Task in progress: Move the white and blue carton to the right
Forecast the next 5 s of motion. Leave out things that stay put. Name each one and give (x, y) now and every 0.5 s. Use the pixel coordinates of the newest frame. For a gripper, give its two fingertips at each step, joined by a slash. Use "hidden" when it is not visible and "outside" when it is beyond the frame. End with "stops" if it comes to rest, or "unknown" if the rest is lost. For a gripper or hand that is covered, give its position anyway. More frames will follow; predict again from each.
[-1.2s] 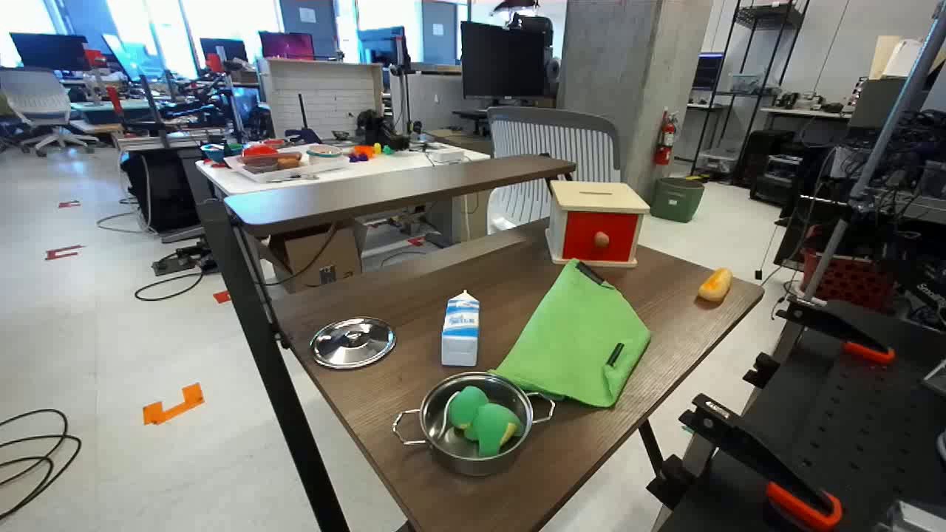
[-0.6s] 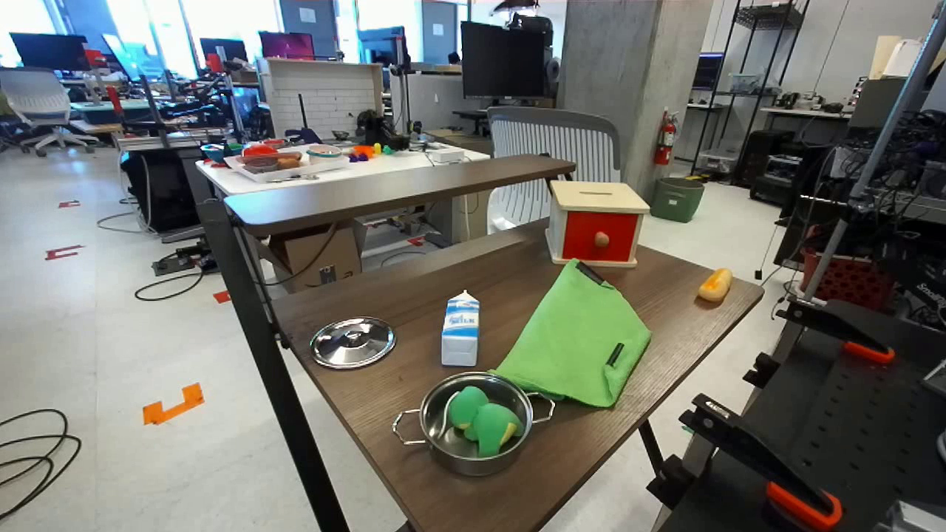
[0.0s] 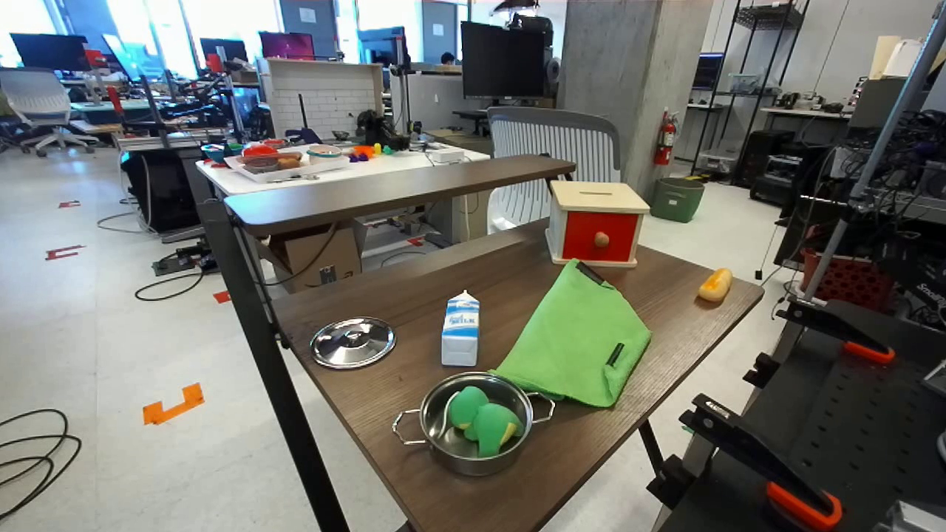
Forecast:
white and blue milk carton: (461, 330) (461, 330) (461, 330) (461, 330) (461, 330) (461, 330) (461, 330) (466, 330) (475, 320) (489, 259) (554, 228)
gripper: outside outside (658, 76)/(558, 58) (579, 180)/(481, 182) (526, 236)/(430, 240) (527, 286)/(444, 293) (514, 315)/(438, 317) (506, 328)/(450, 327) (498, 323)/(467, 322) (499, 262)/(469, 259) (574, 211)/(542, 208)

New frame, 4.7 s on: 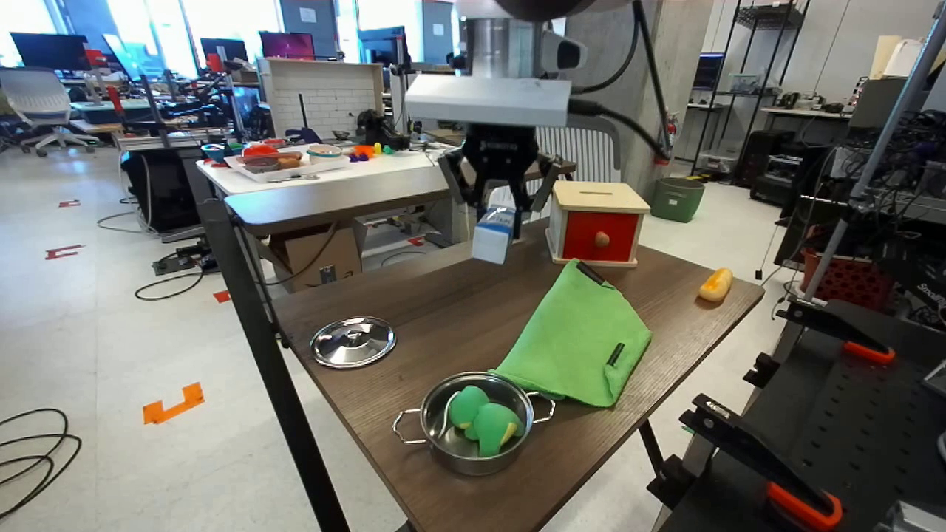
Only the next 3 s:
white and blue milk carton: (495, 233) (583, 226) (639, 255) (675, 284) (685, 291) stops
gripper: (516, 236)/(484, 233) (603, 215)/(571, 212) (655, 256)/(624, 254) (692, 288)/(662, 287) (702, 292)/(672, 292) (706, 277)/(648, 276) (699, 228)/(635, 225)

